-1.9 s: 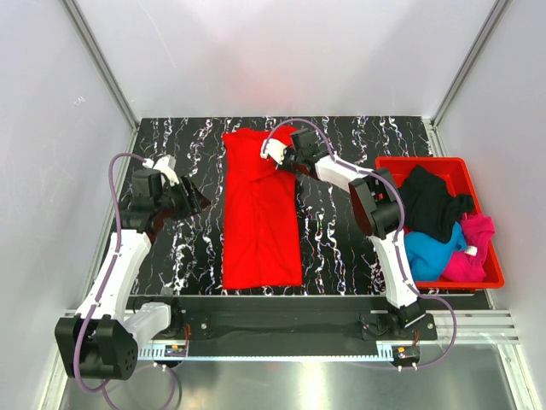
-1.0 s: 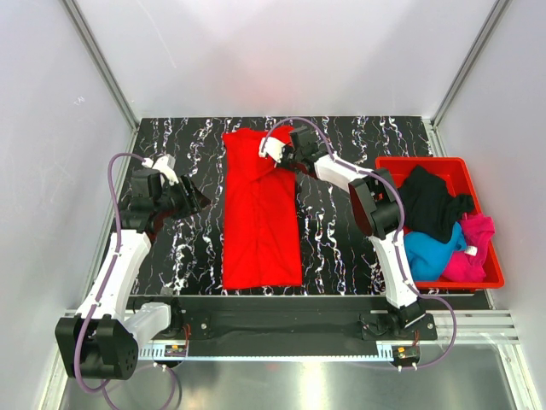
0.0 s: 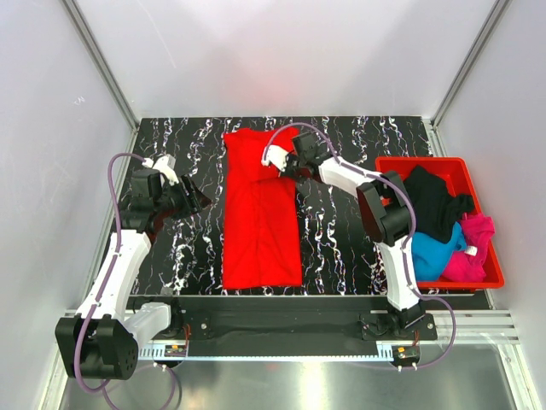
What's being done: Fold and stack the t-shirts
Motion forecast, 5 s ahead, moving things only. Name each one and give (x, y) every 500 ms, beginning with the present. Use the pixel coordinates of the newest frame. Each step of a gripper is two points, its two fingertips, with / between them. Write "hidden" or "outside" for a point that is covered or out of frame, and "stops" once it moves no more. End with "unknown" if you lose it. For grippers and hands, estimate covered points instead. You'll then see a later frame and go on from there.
red t-shirt: (261, 208) (262, 209) (262, 209) (262, 209) (262, 209) (262, 209) (263, 209) (263, 209) (263, 209) (264, 207) (264, 197)
left gripper: (212, 202)/(203, 210) (217, 208)/(207, 215) (224, 230)/(212, 238) (232, 258)/(218, 270) (234, 264)/(220, 276) (233, 268)/(220, 280) (231, 275)/(221, 285) (228, 282)/(222, 287) (227, 278)/(223, 282) (225, 269)/(223, 271) (223, 239)/(221, 241)
right gripper: (280, 175)/(284, 178) (283, 172)/(290, 176) (293, 194)/(302, 199) (298, 255)/(311, 260) (292, 274)/(306, 280) (294, 279)/(306, 285) (300, 281)/(308, 286) (301, 282)/(306, 285) (302, 281)/(306, 283) (303, 270)/(306, 273) (297, 239)/(301, 241)

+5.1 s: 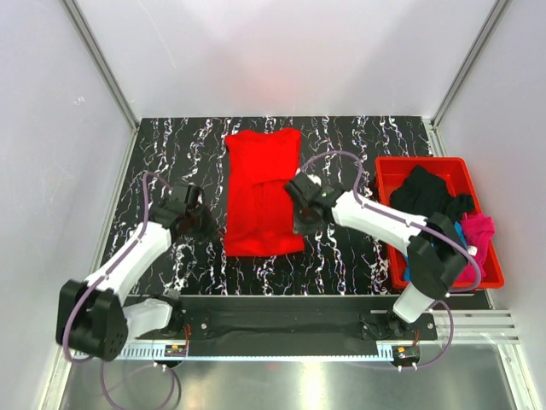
red t-shirt: (264, 194) (264, 185) (264, 182) (264, 180) (265, 179) (265, 179) (265, 179) (265, 179) (265, 179) (268, 189) (272, 202)
left gripper: (223, 231)/(220, 233) (227, 200)/(224, 202) (229, 187)/(226, 189) (229, 181)/(226, 183) (227, 176)/(222, 180) (229, 187)/(219, 194) (234, 221)/(224, 227) (231, 223)/(222, 230) (231, 226)/(226, 229) (231, 237)/(228, 239) (231, 251)/(229, 253)
right gripper: (296, 231)/(299, 233) (296, 198)/(300, 199) (298, 183)/(301, 185) (298, 178)/(301, 180) (298, 175)/(303, 178) (297, 183)/(306, 188) (296, 216)/(307, 219) (296, 225)/(308, 226) (298, 223)/(304, 224) (304, 233)/(308, 234) (311, 248)/(314, 248)

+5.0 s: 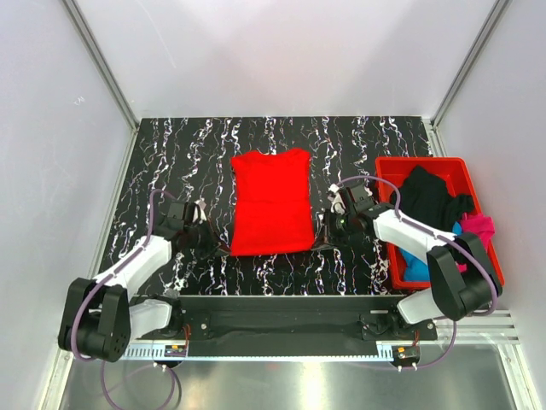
red t-shirt: (272, 203) (272, 189) (270, 177) (272, 169) (273, 169) (273, 169) (270, 174) stops
left gripper: (231, 252)/(229, 254) (230, 208)/(228, 210) (231, 157)/(229, 159) (241, 136)/(239, 138) (242, 130)/(235, 138) (243, 162)/(233, 169) (242, 196)/(235, 200) (241, 186)/(232, 191) (242, 170)/(228, 177) (242, 167)/(227, 174) (239, 164)/(225, 171)
right gripper: (311, 249)/(315, 249) (311, 209)/(314, 212) (307, 162)/(311, 164) (310, 149)/(314, 151) (309, 147)/(318, 155) (306, 166)/(316, 175) (307, 193)/(313, 196) (302, 173)/(311, 177) (295, 148)/(308, 154) (289, 149)/(302, 157) (292, 147)/(303, 155)

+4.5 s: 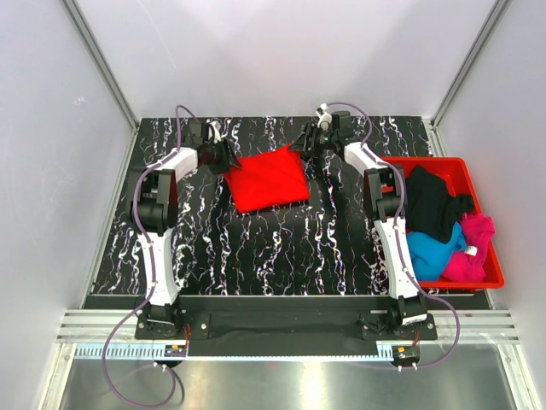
red t-shirt: (267, 179) (268, 177) (268, 177) (269, 177) (270, 180) (270, 183) (270, 184) (270, 184) (255, 179) (230, 169) (184, 151)
left gripper: (241, 167)/(227, 174) (239, 164)/(225, 171) (234, 156)/(221, 163) (239, 176)/(227, 182) (243, 192)/(230, 198) (239, 188)/(227, 195) (239, 185)/(228, 191) (241, 179)/(229, 185) (226, 168)/(218, 173) (200, 157)/(196, 160) (152, 144)/(149, 148)
right gripper: (288, 149)/(302, 157) (292, 147)/(303, 155) (294, 147)/(305, 156) (294, 159)/(307, 167) (296, 170)/(311, 177) (300, 175)/(315, 183) (303, 179)/(318, 186) (305, 181)/(321, 188) stops

